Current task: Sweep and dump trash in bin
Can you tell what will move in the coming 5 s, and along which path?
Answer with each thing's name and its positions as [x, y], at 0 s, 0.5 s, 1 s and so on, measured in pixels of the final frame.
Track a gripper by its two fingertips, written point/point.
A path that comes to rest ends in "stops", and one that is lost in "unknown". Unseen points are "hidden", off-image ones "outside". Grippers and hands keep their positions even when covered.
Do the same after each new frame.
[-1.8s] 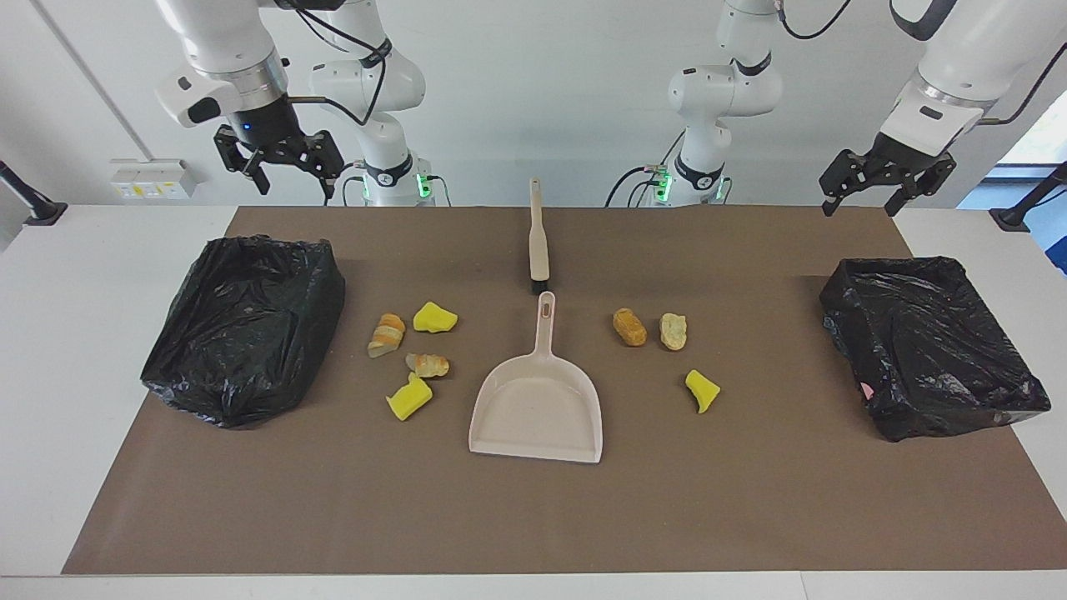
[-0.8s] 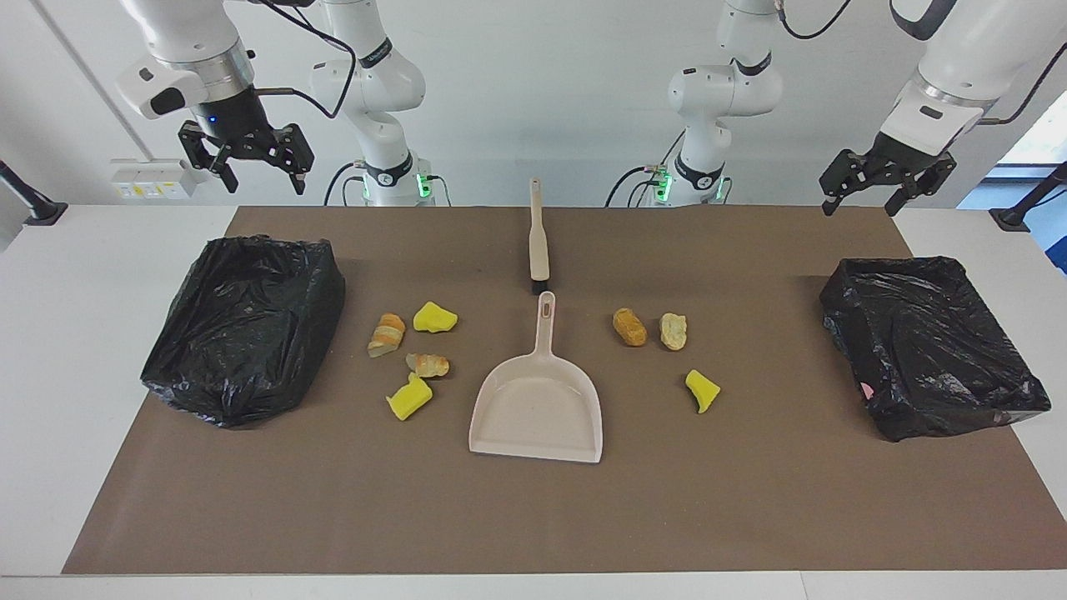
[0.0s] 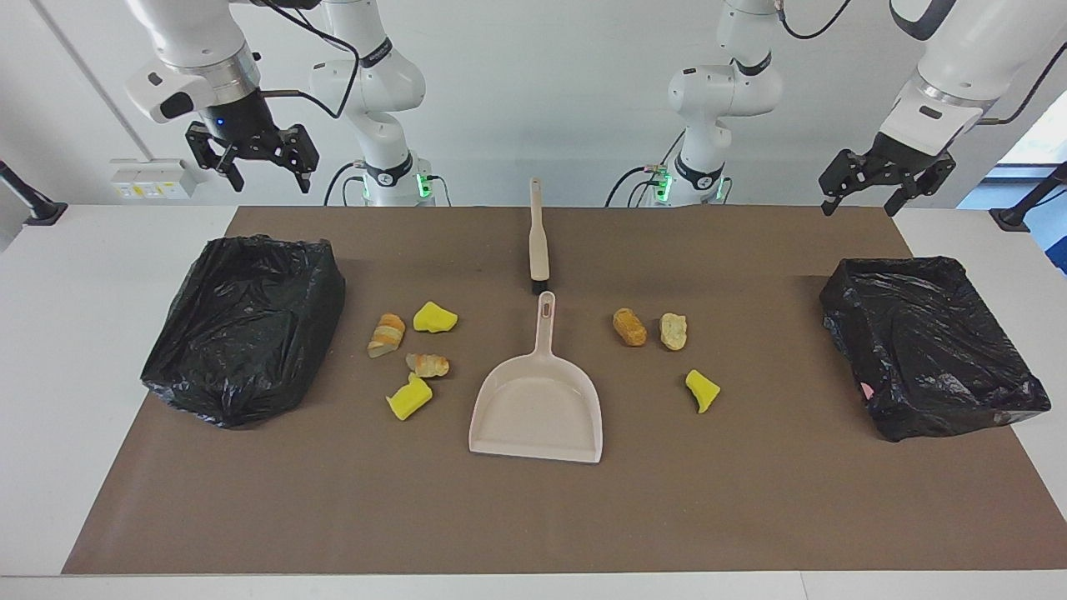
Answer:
robot's left gripper: [829, 211]/[887, 211] [829, 211]/[887, 211] [823, 210]/[882, 211] [715, 219]/[772, 224] [615, 221]/[663, 225] [556, 222]/[598, 226] [531, 211]/[569, 215] [519, 204]/[552, 208] [525, 207]/[544, 209] [531, 207]/[541, 208] [553, 200]/[563, 201]
robot's right gripper: [243, 187]/[304, 189] [243, 188]/[304, 189] [248, 192]/[309, 194] [296, 229]/[358, 228] [346, 270]/[405, 271] [410, 298]/[464, 301] [461, 306]/[513, 308] [501, 310]/[549, 312] [527, 324]/[573, 326] stops

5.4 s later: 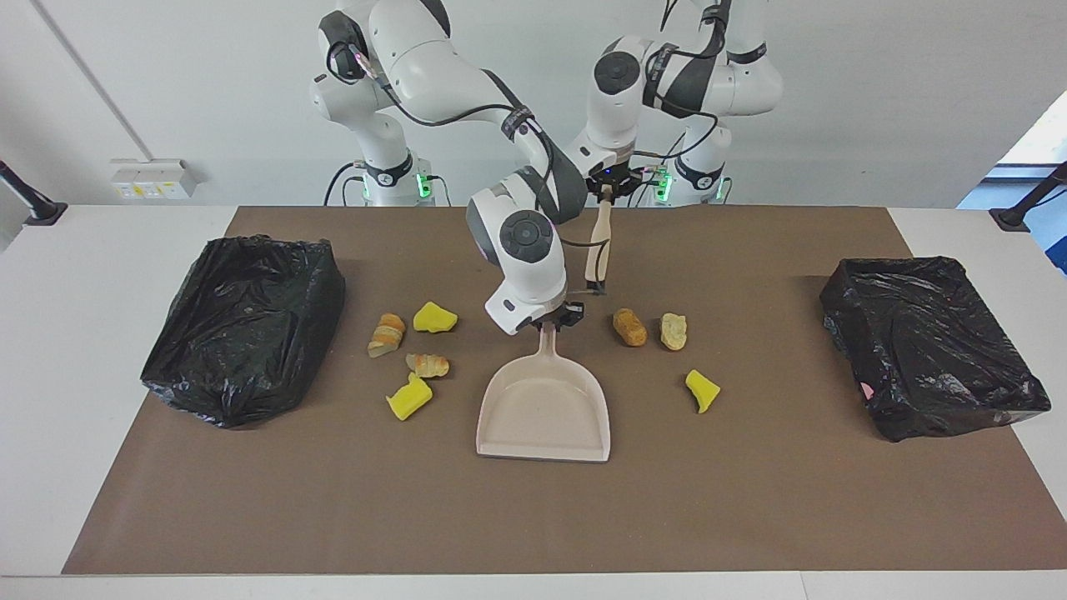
beige dustpan: [544, 402] [540, 402] [535, 393] [508, 383] [474, 375] [481, 361] [491, 342] [509, 332] [529, 325] [537, 323] [540, 322]
beige brush with black bristles: [600, 243] [670, 273] [720, 317] [745, 354] [751, 374] [727, 359] [701, 341] [694, 332] [710, 328] [694, 312] [649, 301]
brown bread roll: [629, 327] [629, 327] [629, 327] [629, 327] [629, 327] [629, 327] [629, 327] [629, 327] [629, 327] [629, 327] [605, 324]
pale bread piece: [673, 330] [673, 330] [673, 330] [673, 330] [673, 330] [673, 330] [672, 330] [669, 330] [669, 330] [668, 330] [634, 330]
yellow sponge piece: [702, 390] [702, 390] [702, 390] [702, 390] [702, 390] [694, 386] [669, 372] [662, 367] stops
robot's left gripper: [601, 201]/[612, 203] [669, 221]/[681, 223] [731, 269]/[745, 272] [755, 307]/[768, 312] [761, 322]/[773, 327] [739, 306]/[751, 311] [707, 290]/[719, 293] [685, 280]/[697, 282] [683, 280]/[694, 278] [669, 266]/[680, 263] [628, 260]/[639, 258]
robot's right gripper: [541, 328]/[557, 328] [542, 328]/[557, 328] [537, 320]/[552, 320] [478, 293]/[495, 290] [424, 304]/[440, 297] [405, 312]/[418, 300] [403, 316]/[410, 301] [433, 329]/[435, 314] [457, 317]/[459, 303] [470, 312]/[472, 298] [472, 310]/[475, 297]

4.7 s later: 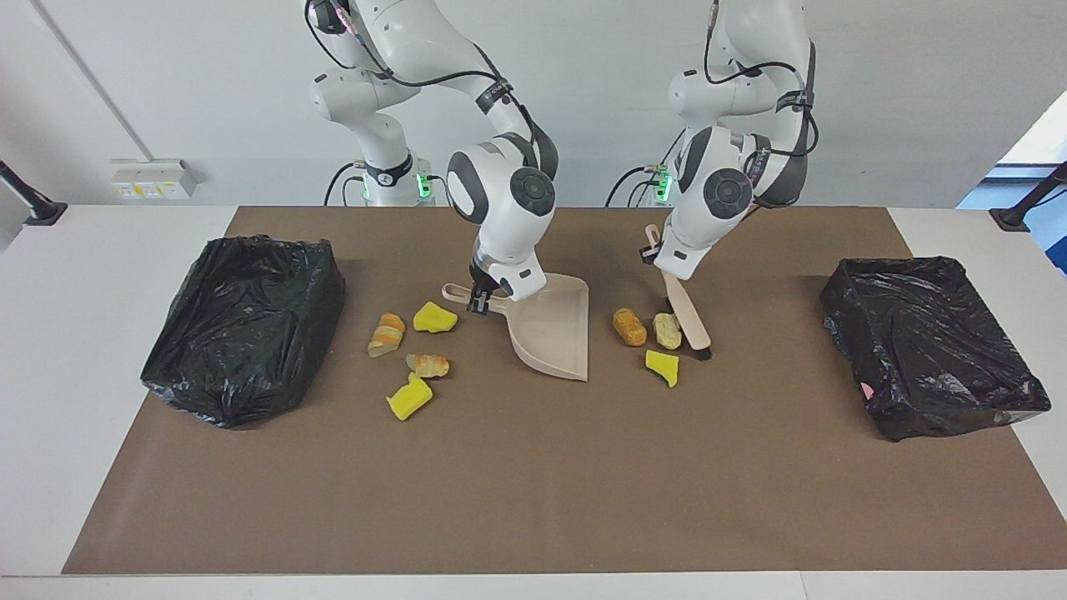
beige brush with black bristles: [684, 305] [635, 300] [610, 300] [592, 302] [614, 318] [665, 341] [660, 336] [616, 314] [592, 299] [596, 297] [619, 280]
brown bread roll: [629, 327] [595, 323] [570, 323] [555, 324] [552, 325] [552, 325] [552, 325] [550, 323] [541, 320] [533, 318] [532, 320]
pale bread piece: [667, 330] [620, 329] [592, 322] [575, 322] [590, 327] [591, 327] [592, 327] [577, 317] [564, 309] stops
yellow sponge piece: [662, 367] [657, 364] [631, 360] [620, 358] [620, 358] [620, 358] [617, 357] [584, 348] [563, 341] stops
robot's left gripper: [656, 262]/[667, 259] [617, 257]/[629, 255] [595, 254]/[606, 254] [580, 256]/[591, 258] [596, 264]/[608, 265] [665, 292]/[677, 294] [662, 286]/[673, 289] [621, 266]/[632, 269] [586, 245]/[597, 249] [589, 249]/[600, 250] [605, 234]/[617, 234]

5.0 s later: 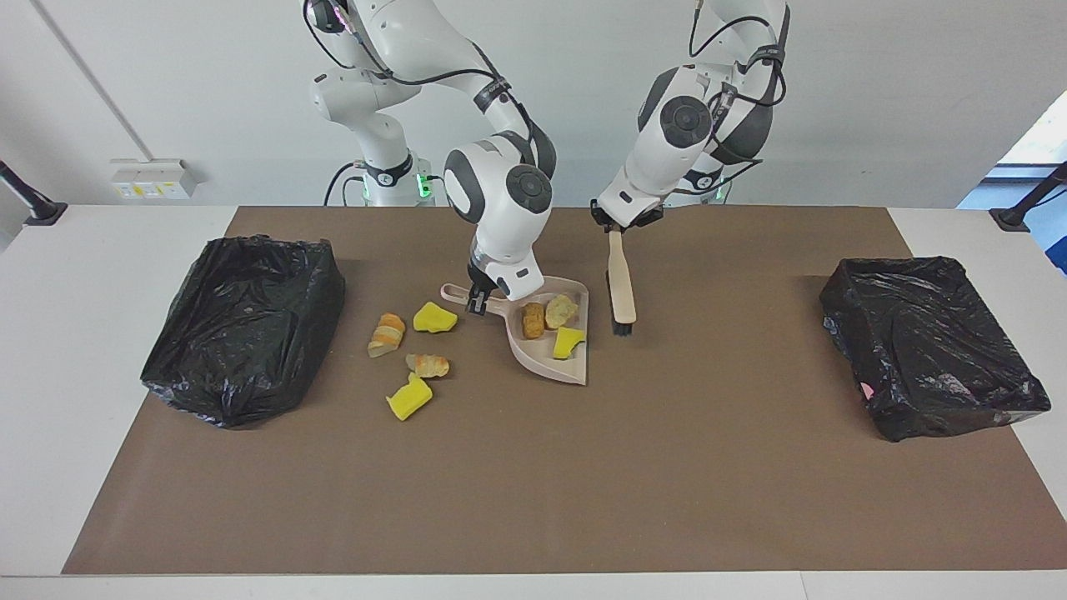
beige dustpan: [539, 325] [530, 325] [519, 317] [492, 312] [412, 305] [328, 299] [246, 279] [189, 269] [172, 271] [167, 276] [164, 278]
beige brush with black bristles: [620, 278] [619, 250] [581, 229] [569, 225] stops
brown bread roll: [532, 320] [522, 320] [510, 312] [481, 305] [401, 300] [318, 292] [234, 272] [179, 262] [170, 265] [190, 279] [235, 297]
pale bread piece: [560, 310] [552, 310] [544, 303] [517, 298] [441, 293] [359, 285] [278, 264] [222, 255] [212, 261] [236, 283] [269, 311]
yellow sponge piece: [568, 342] [559, 343] [545, 337] [516, 333] [433, 328] [346, 320] [264, 299] [210, 289] [199, 293] [212, 309] [228, 326]
robot's left gripper: [606, 231]/[618, 232] [602, 203]/[613, 202] [566, 189]/[577, 188] [555, 190]/[565, 189] [554, 190]/[563, 189] [552, 190]/[567, 189] [547, 186]/[577, 187] [558, 198]/[597, 202] [611, 210]/[656, 214] [692, 234]/[742, 239] [772, 224]/[828, 230]
robot's right gripper: [471, 311]/[474, 298] [454, 307]/[459, 294] [439, 296]/[445, 283] [407, 285]/[415, 272] [328, 273]/[339, 259] [242, 269]/[254, 255] [157, 249]/[170, 235] [94, 235]/[107, 221] [62, 234]/[75, 220] stops

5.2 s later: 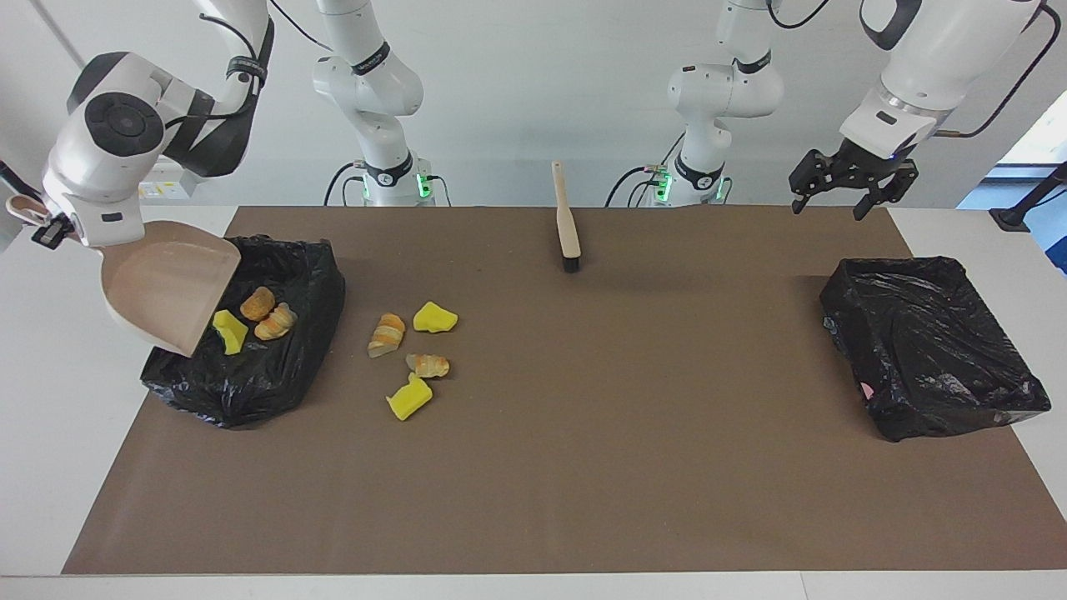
beige dustpan: [160, 277] [174, 260] [188, 244] [283, 268] [379, 288] [446, 318] [495, 341] [532, 360] [564, 381] [584, 390] [592, 394]
robot's left gripper: [799, 209]/[856, 214] [820, 194]/[878, 197] stops
robot's right gripper: [52, 235]/[64, 220] [28, 188]/[43, 175] [83, 194]/[99, 181] [193, 213]/[210, 201] [313, 227]/[328, 217] [388, 252]/[404, 244] [447, 273]/[462, 266] [494, 290]/[509, 285] [532, 312]/[547, 309] [559, 317]/[575, 314] [570, 322]/[586, 319]

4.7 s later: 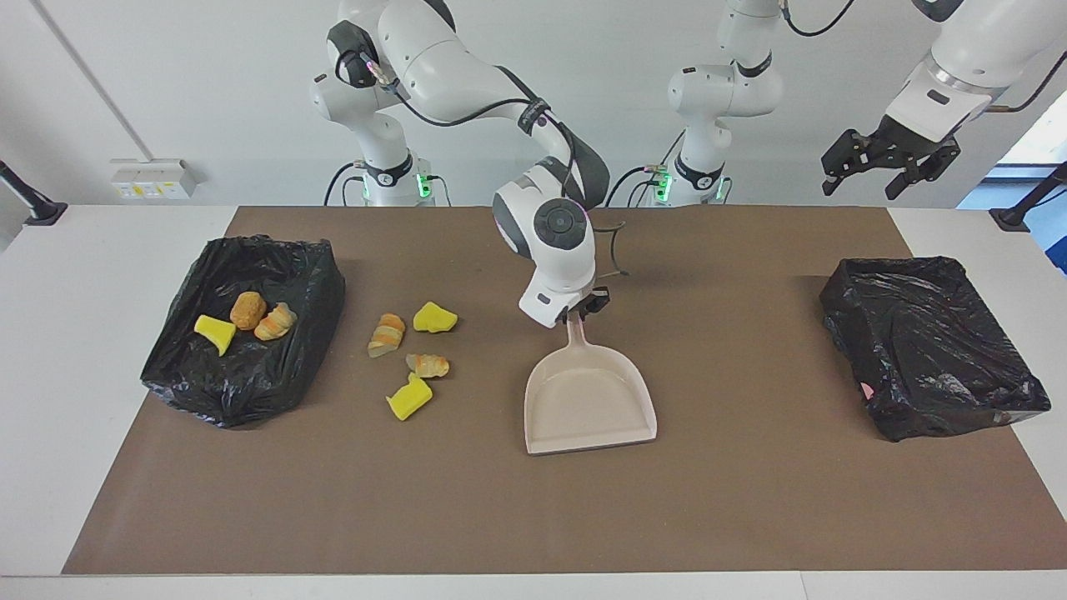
robot's left gripper: [829, 191]/[888, 194] [825, 191]/[884, 194] [813, 190]/[872, 195] [766, 203]/[827, 211] [671, 252]/[726, 257] [608, 290]/[657, 292] [568, 316]/[615, 320] [557, 328]/[602, 330] [569, 337]/[600, 339] [582, 344]/[598, 345] [619, 332]/[634, 340]
robot's right gripper: [565, 320]/[580, 318] [567, 322]/[590, 319] [559, 305]/[606, 296] [533, 240]/[579, 231] [532, 204]/[573, 193] [538, 197]/[577, 188] [545, 193]/[581, 185] [541, 189]/[577, 183] [545, 188]/[570, 184] [555, 188]/[559, 187] [556, 188]/[560, 187]

